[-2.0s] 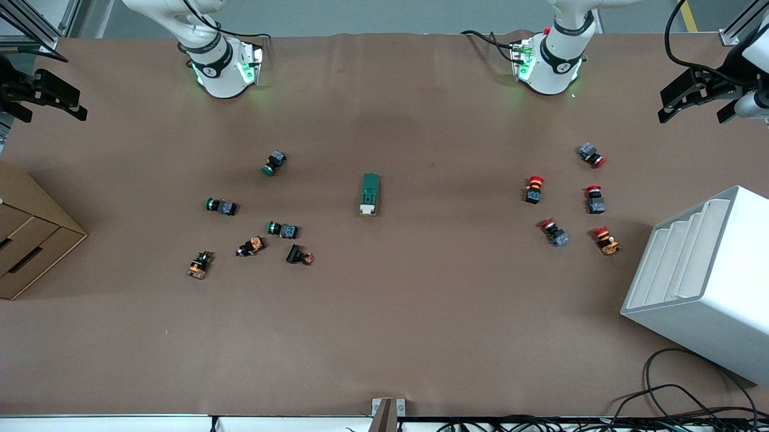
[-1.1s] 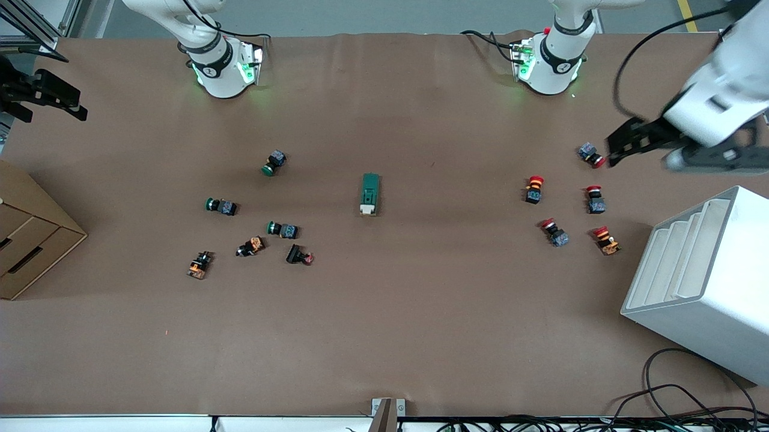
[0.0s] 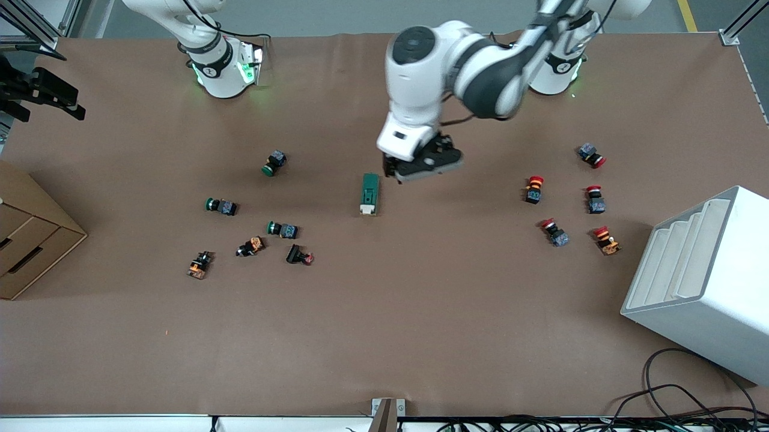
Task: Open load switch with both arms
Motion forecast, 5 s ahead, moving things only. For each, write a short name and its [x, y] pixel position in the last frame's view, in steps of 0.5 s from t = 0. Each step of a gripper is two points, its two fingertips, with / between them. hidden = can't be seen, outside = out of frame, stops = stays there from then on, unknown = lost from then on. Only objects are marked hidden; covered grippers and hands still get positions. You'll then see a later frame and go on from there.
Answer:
robot's left gripper: [400, 181]/[437, 171] [373, 163]/[404, 152] [364, 170]/[393, 163] [356, 172]/[385, 170] [363, 179]/[392, 178] stops
robot's right gripper: [31, 117]/[82, 115] [38, 134]/[88, 133] [48, 167]/[97, 166] [85, 173]/[129, 182] [172, 183]/[206, 204] [259, 191]/[283, 220] [332, 196]/[342, 229] [353, 200]/[358, 231] [365, 189]/[370, 220] [362, 183]/[367, 213] [359, 172]/[364, 203]

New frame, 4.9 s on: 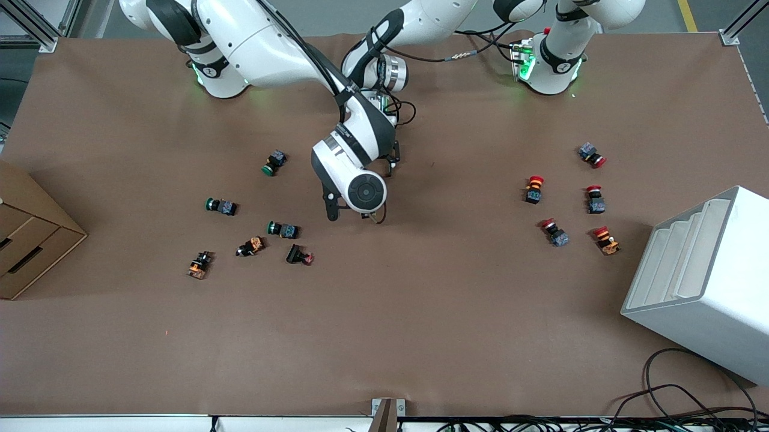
robot's left gripper: [361, 177]/[389, 176] [361, 174]/[389, 174] [361, 174]/[389, 174] [361, 174]/[389, 174] [361, 174]/[389, 174] [361, 174]/[389, 174] [361, 174]/[389, 174] [361, 174]/[389, 174] [361, 174]/[389, 174] [363, 169]/[391, 166] [355, 164]/[384, 158]
robot's right gripper: [359, 174]/[364, 204] [361, 166]/[367, 197] [363, 158]/[370, 189] [363, 155]/[370, 185] [362, 153]/[369, 183] [362, 152]/[369, 182] [362, 152]/[369, 182] [361, 155]/[369, 185] [313, 187]/[334, 217] [198, 227]/[235, 244] [64, 233]/[108, 234]

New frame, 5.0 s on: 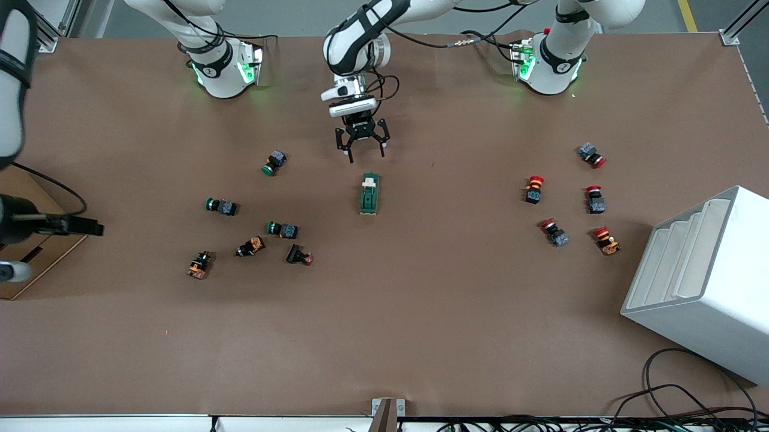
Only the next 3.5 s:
robot's left gripper: [354, 163]/[383, 157] [344, 150]/[376, 141] [360, 141]/[398, 131] [413, 159]/[458, 147] [554, 161]/[607, 155] [668, 123]/[725, 126] [665, 102]/[721, 104] [659, 99]/[713, 102]
robot's right gripper: [58, 230]/[102, 231] [45, 214]/[90, 216] [40, 204]/[86, 204] [53, 176]/[100, 178] [50, 151]/[98, 154] [43, 127]/[93, 129] [33, 125]/[83, 129] [30, 124]/[81, 127]

